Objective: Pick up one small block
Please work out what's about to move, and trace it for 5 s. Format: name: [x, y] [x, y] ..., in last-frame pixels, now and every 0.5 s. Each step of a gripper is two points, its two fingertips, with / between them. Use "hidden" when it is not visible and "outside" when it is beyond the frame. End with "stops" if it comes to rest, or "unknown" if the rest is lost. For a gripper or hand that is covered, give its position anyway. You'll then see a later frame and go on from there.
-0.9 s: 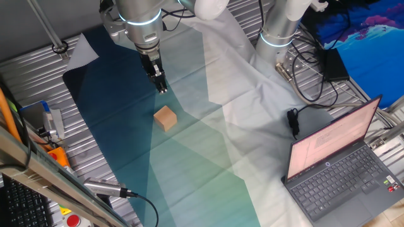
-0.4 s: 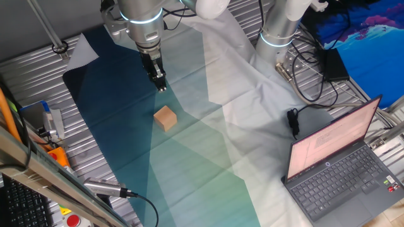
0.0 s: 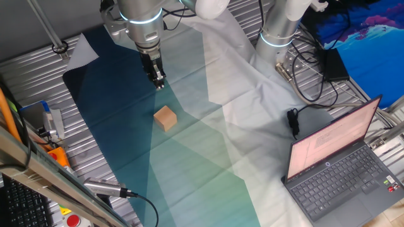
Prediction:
gripper: [159, 89]/[153, 77] [156, 84]/[156, 83] [156, 83]/[156, 83] [156, 83]/[156, 83] [156, 83]/[156, 83] [156, 83]/[156, 83] [158, 83]/[158, 83] [158, 93]/[158, 93] [158, 98]/[158, 98] [160, 106]/[158, 105] [164, 114]/[157, 106]

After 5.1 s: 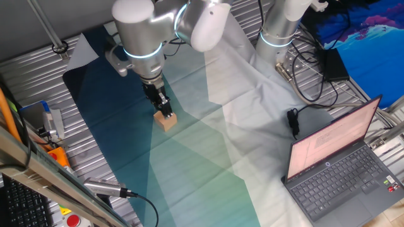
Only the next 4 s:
small wooden block: [165, 119] [165, 119] [165, 119] [165, 119] [165, 118] [163, 115] [158, 105] [158, 97] [158, 97]
gripper: [165, 115]/[156, 106] [170, 120]/[155, 104] [173, 123]/[158, 106] [173, 124]/[160, 109] [171, 123]/[160, 109] [168, 119]/[160, 109] [164, 107]/[155, 97] [164, 99]/[155, 89] [164, 100]/[155, 88]

